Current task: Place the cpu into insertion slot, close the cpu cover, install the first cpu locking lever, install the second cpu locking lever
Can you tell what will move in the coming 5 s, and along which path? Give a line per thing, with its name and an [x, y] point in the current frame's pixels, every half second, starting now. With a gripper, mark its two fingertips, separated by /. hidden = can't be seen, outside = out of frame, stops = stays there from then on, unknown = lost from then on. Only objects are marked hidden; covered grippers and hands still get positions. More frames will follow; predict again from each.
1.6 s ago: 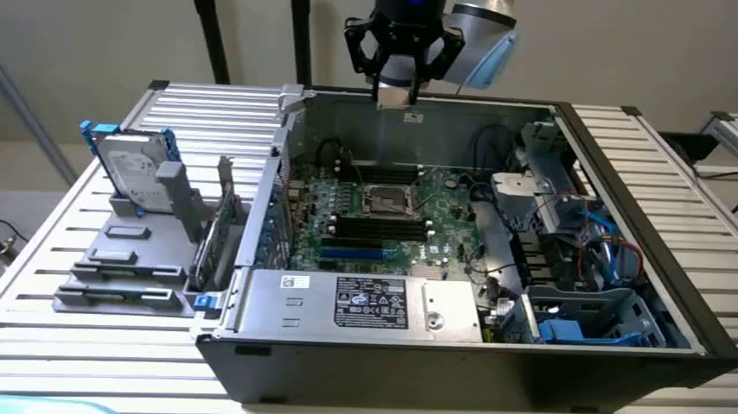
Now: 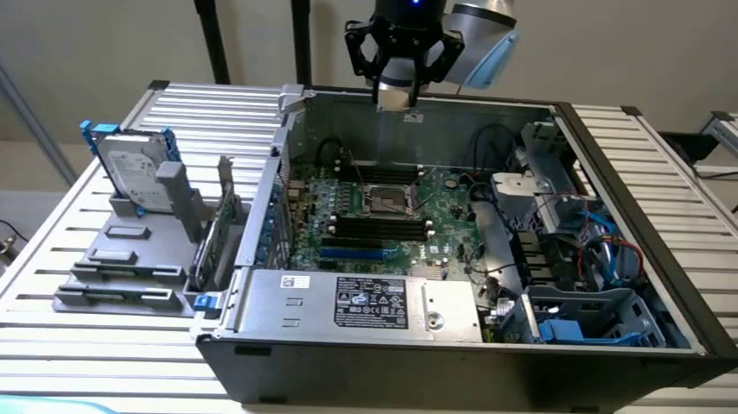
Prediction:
square silver CPU: [393, 100] [393, 106] [393, 111] [394, 113] [396, 114] [397, 116] [398, 118] stops
gripper: [409, 104]/[378, 101] [409, 110]/[378, 107] [409, 116]/[378, 113] [410, 120]/[379, 117] [411, 122]/[381, 118] [412, 123]/[382, 118] [413, 124]/[383, 118] [414, 125]/[385, 118] stops

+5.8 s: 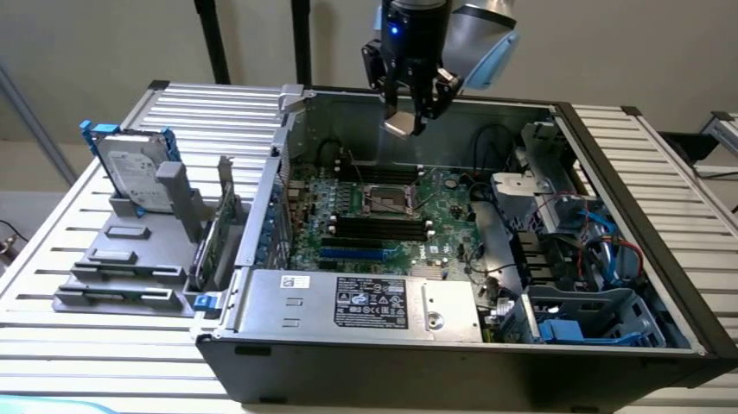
square silver CPU: [402, 123] [403, 124] [404, 126] [405, 128] [405, 130] [406, 132] [407, 133] [408, 135] stops
gripper: [417, 132]/[393, 119] [417, 134]/[395, 120] [417, 136]/[397, 121] [417, 138]/[398, 122] [417, 140]/[400, 123] [417, 142]/[402, 125] [416, 144]/[404, 126] [415, 146]/[406, 128] [414, 148]/[407, 130] stops

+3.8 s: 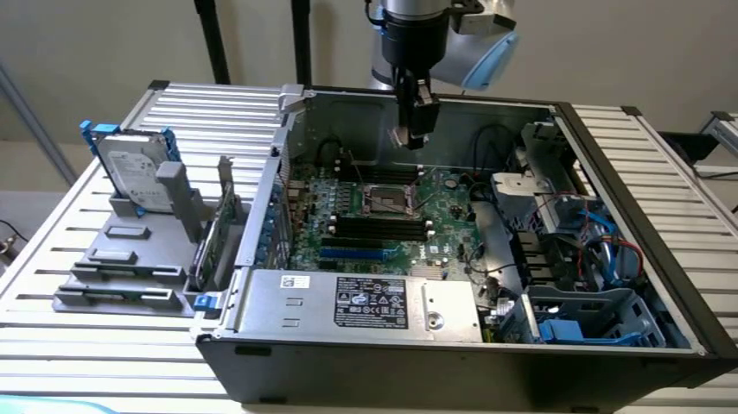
square silver CPU: [408, 136] [408, 138] [407, 140] [407, 141] [406, 143] [402, 146] [397, 147] [395, 151] [393, 155] [393, 160] [393, 165]
gripper: [415, 147]/[407, 129] [414, 149]/[409, 131] [412, 152]/[410, 133] [411, 153]/[410, 135] [407, 154]/[408, 136] [400, 154]/[401, 136] [396, 156]/[398, 138] [394, 161]/[396, 143] [394, 165]/[395, 147] [394, 170]/[394, 151] [394, 175]/[394, 156]

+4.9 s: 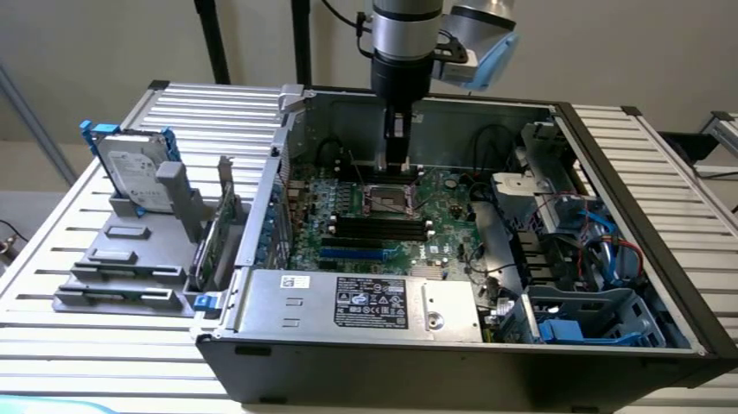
square silver CPU: [393, 164] [393, 168] [393, 172] [392, 176] [392, 179] [392, 181] [391, 183] [391, 185] stops
gripper: [394, 174]/[394, 155] [393, 178]/[393, 160] [393, 183]/[392, 164] [392, 187]/[391, 168] [391, 191]/[390, 172] [391, 192]/[390, 174] [391, 195]/[390, 176] [390, 197]/[389, 178] stops

